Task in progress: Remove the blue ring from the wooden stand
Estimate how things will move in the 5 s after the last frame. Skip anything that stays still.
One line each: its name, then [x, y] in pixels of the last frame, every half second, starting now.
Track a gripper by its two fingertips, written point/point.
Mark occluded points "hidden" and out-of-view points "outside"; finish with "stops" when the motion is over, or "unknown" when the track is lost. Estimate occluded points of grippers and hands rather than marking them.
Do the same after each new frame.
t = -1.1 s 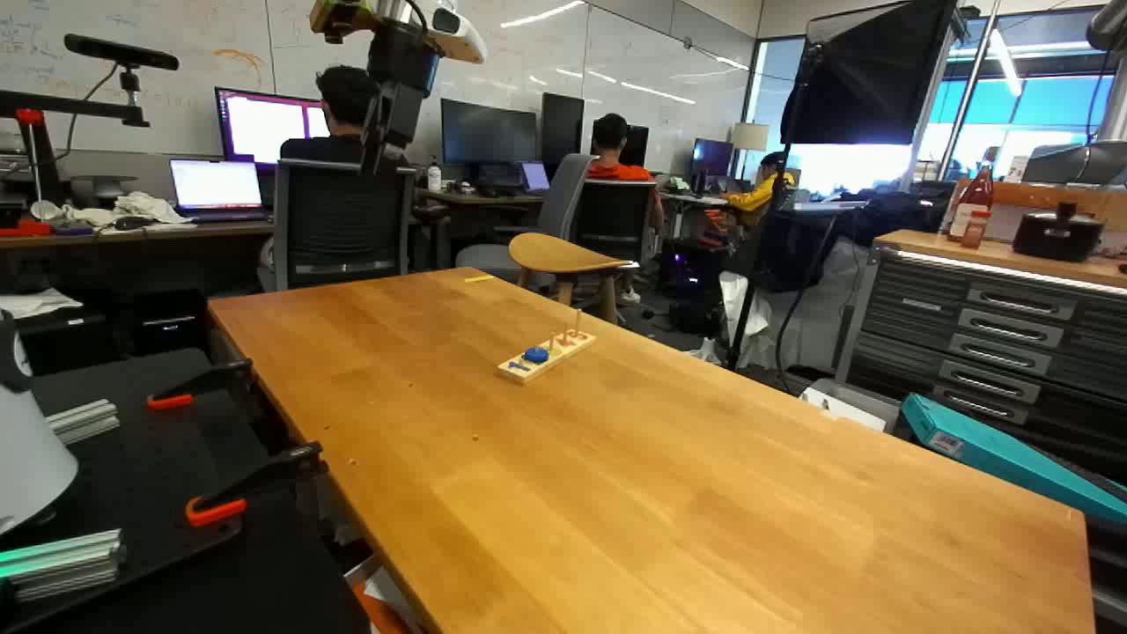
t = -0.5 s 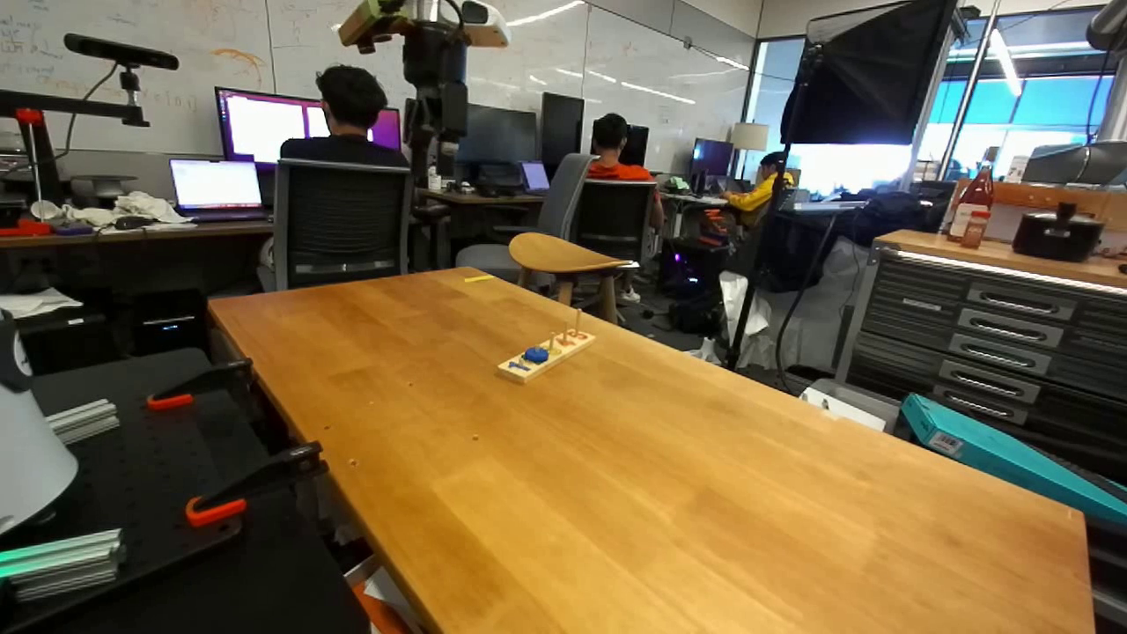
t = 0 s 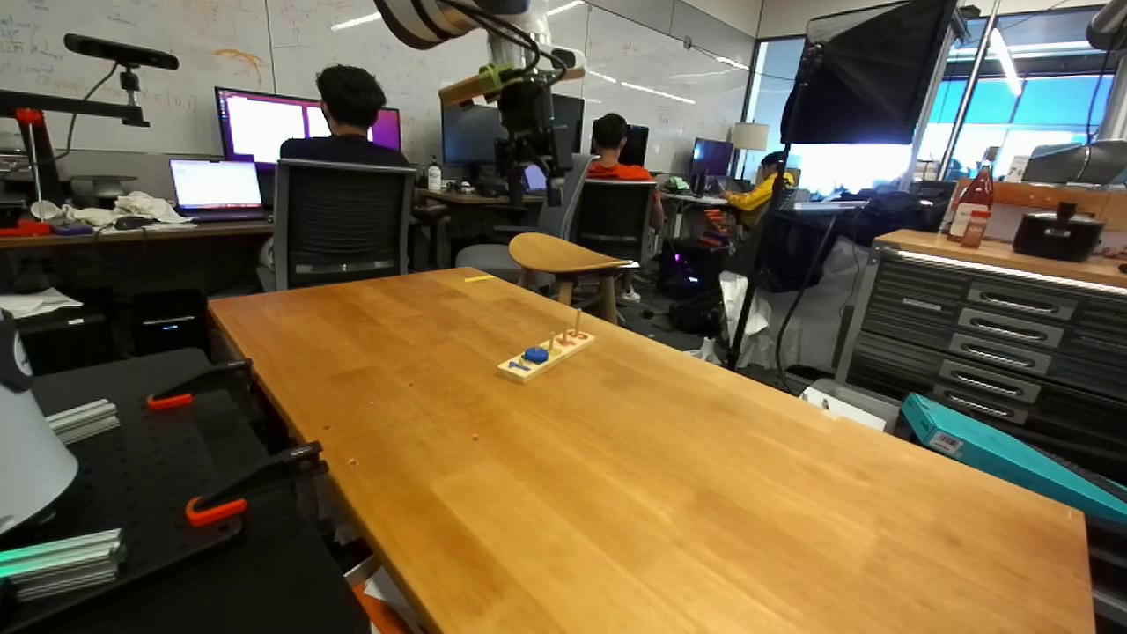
blue ring: [535, 356] [535, 356] [535, 356] [535, 356] [535, 356] [535, 356] [536, 356] [541, 349] [562, 332] [590, 362] [587, 402]
gripper: [555, 206]/[519, 207] [572, 277]/[536, 273] [559, 299]/[524, 293] [542, 339]/[509, 327] [545, 358]/[512, 344] [554, 357]/[523, 342] [546, 364]/[528, 354] [546, 362]/[531, 354] [566, 332]/[552, 325] [609, 372]/[595, 364] [592, 404]/[571, 389]

